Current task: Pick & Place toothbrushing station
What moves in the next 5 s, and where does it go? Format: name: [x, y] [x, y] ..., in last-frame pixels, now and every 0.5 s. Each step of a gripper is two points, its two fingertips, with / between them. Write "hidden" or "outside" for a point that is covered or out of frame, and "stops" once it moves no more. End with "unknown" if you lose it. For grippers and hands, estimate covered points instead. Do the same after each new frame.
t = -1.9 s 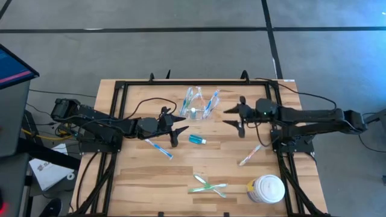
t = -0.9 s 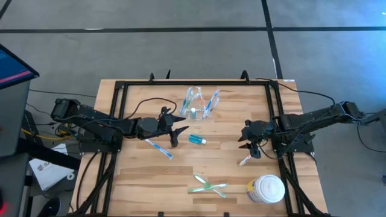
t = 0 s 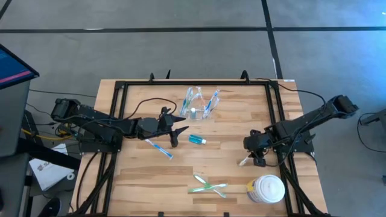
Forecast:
robot's right gripper: [249, 157]/[248, 152] [250, 159]/[249, 155] [246, 161]/[245, 157] [246, 162]/[244, 157] [248, 161]/[246, 157] [247, 161]/[245, 157] [247, 161]/[245, 157] [246, 162]/[244, 157] stops

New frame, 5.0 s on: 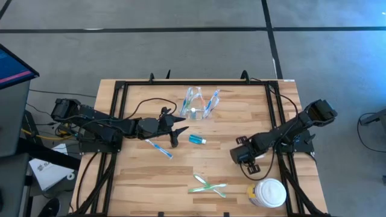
orange and white wrapped toothbrush: [250, 159] [238, 155] [227, 151] [215, 148] [205, 141] [199, 129] [196, 123] [195, 119] [195, 119] [191, 119] [191, 119]
robot's left gripper: [186, 119]/[188, 126] [186, 119]/[188, 126] [186, 119]/[188, 126] [186, 119]/[188, 126] [186, 119]/[188, 126] [186, 119]/[188, 126] [189, 120]/[191, 127] [191, 118]/[193, 126] [195, 115]/[197, 123] stops
robot's right gripper: [243, 159]/[243, 159] [236, 158]/[236, 158] [225, 156]/[225, 156] [214, 148]/[214, 148] [206, 139]/[206, 139] [200, 130]/[200, 130] [197, 124]/[197, 124] [195, 119]/[195, 119] [195, 119]/[195, 119] [191, 120]/[191, 120] [191, 119]/[191, 119]

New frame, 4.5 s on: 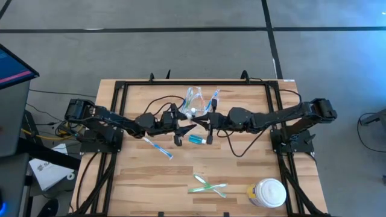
orange and white wrapped toothbrush: [191, 119] [191, 119] [191, 118] [192, 117] [193, 114] [192, 107] [188, 101] [182, 101] [183, 102] stops
robot's left gripper: [196, 116]/[197, 124] [196, 118]/[197, 123] [196, 120]/[196, 121] [196, 120]/[196, 121] [196, 115]/[196, 116] [195, 107]/[195, 108] [192, 101]/[192, 101] [185, 99]/[186, 99] [186, 97]/[186, 97] [187, 101]/[187, 101] [186, 102]/[187, 102]
robot's right gripper: [191, 120]/[191, 120] [191, 119]/[191, 119] [191, 119]/[191, 119] [191, 120]/[192, 117] [199, 117]/[201, 109] [206, 119]/[207, 112] [208, 126]/[208, 120] stops

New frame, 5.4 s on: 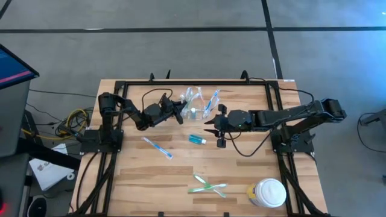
robot's left gripper: [186, 102]/[187, 102] [185, 101]/[187, 103] [182, 99]/[185, 103] [176, 103]/[178, 108] [178, 120]/[179, 125] [175, 133]/[176, 137] [173, 139]/[173, 143] [166, 140]/[165, 145] [157, 142]/[157, 147] [151, 142]/[151, 148] [151, 142]/[150, 148]

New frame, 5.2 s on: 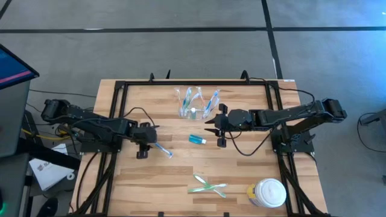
blue and white wrapped toothbrush: [159, 146] [159, 146] [159, 146] [159, 145] [162, 142] [170, 141] [177, 140] [182, 140] [183, 140] stops
robot's left gripper: [152, 142]/[152, 147] [153, 140]/[152, 146] [152, 139]/[151, 144] [151, 141]/[151, 142] [152, 144]/[152, 144] [161, 144]/[161, 144] [172, 145]/[172, 145] [174, 145]/[174, 146] [175, 146]/[175, 146] [177, 146]/[177, 146] [179, 145]/[179, 145]
robot's right gripper: [205, 129]/[205, 124] [204, 129]/[205, 124] [204, 129]/[205, 124] [204, 129]/[205, 124] [204, 129]/[205, 124] [205, 131]/[205, 126] [205, 139]/[205, 133] [201, 144]/[200, 139] [191, 147]/[190, 142] [188, 145]/[187, 141] [187, 143]/[186, 139]

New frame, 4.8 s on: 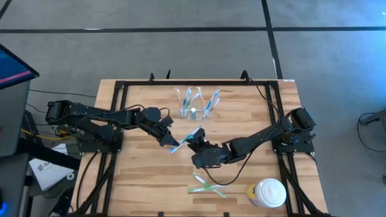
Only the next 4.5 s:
blue and white wrapped toothbrush: [185, 140] [186, 139] [188, 137] [188, 136] [188, 138] [187, 137] [186, 138] [185, 140] [189, 134] [195, 121]
robot's left gripper: [179, 145]/[179, 145] [180, 145]/[180, 145] [182, 144]/[182, 144] [182, 144]/[182, 144] [182, 143]/[183, 143] [183, 139]/[183, 139] [181, 138]/[181, 138] [180, 136]/[180, 136] [176, 133]/[176, 133] [175, 130]/[175, 130]
robot's right gripper: [188, 144]/[187, 141] [187, 142]/[186, 139] [186, 140]/[185, 136] [186, 139]/[185, 136] [186, 138]/[186, 138] [185, 139]/[185, 139] [186, 140]/[186, 140] [186, 140]/[186, 139] [190, 133]/[190, 133] [196, 121]/[196, 121]

